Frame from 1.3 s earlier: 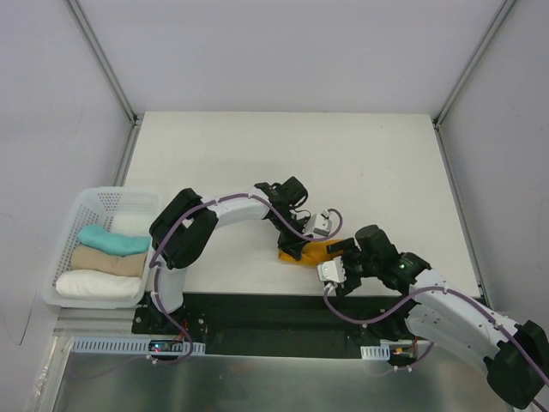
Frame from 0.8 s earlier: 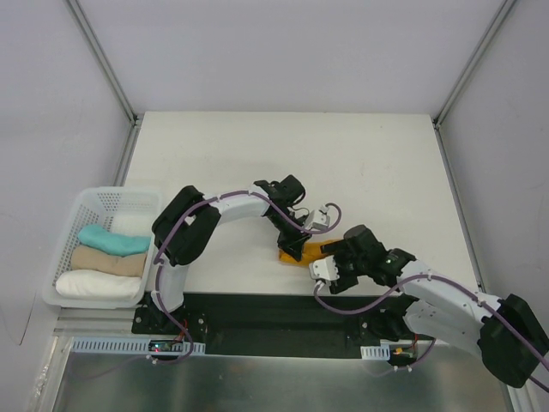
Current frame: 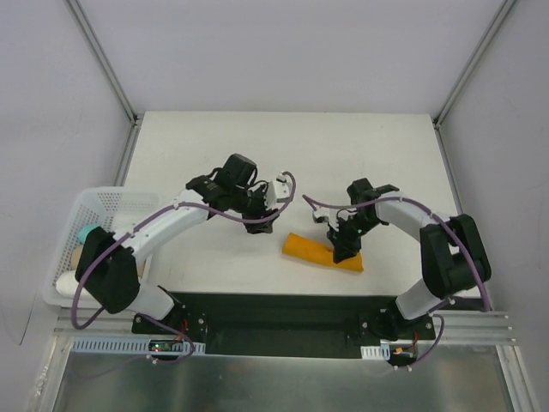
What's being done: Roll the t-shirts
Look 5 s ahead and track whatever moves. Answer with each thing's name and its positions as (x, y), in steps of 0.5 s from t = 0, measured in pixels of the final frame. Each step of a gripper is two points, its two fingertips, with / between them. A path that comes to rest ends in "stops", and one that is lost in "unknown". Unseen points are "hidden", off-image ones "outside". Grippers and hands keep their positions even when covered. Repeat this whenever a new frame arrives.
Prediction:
rolled orange t-shirt: (323, 253) (325, 256) (322, 259) (322, 259) (330, 258) (340, 258) (322, 252) (260, 204) (169, 193) (136, 211) (123, 218)
robot's left gripper: (270, 217)/(273, 231) (297, 229)/(294, 248) (322, 245)/(315, 263) (328, 249)/(320, 266) (329, 252)/(323, 264) (337, 257)/(335, 259) (322, 244)/(320, 250) (253, 195)/(253, 202) (154, 188)/(156, 195) (116, 207)/(119, 213) (116, 212)/(119, 218)
robot's right gripper: (335, 261)/(335, 257) (335, 259)/(336, 257) (330, 261)/(331, 261) (331, 260)/(332, 261) (339, 234)/(347, 236) (396, 192)/(407, 191) (408, 184)/(423, 179) (408, 187)/(425, 181) (402, 211)/(420, 206) (401, 232)/(423, 226) (403, 246)/(426, 241)

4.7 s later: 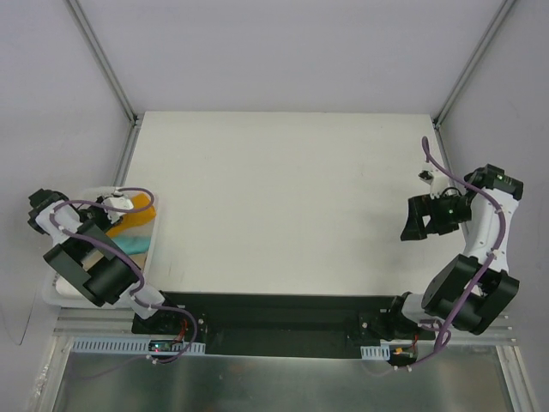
robot's left gripper: (115, 215)/(118, 221) (123, 209)/(126, 215) (135, 215)/(136, 221) (136, 207)/(140, 227) (136, 200)/(142, 216) (123, 219)/(124, 219) (112, 228)/(112, 229) (101, 223)/(102, 224) (103, 223)/(107, 225) (130, 161)/(160, 181) (197, 142)/(222, 160)
robot's right gripper: (402, 237)/(424, 232) (406, 247)/(429, 243) (407, 249)/(430, 245) (406, 246)/(429, 244) (409, 235)/(430, 233) (407, 233)/(427, 231) (405, 235)/(426, 233) (404, 239)/(424, 236) (402, 240)/(423, 238) (420, 187)/(448, 182) (402, 161)/(434, 156)

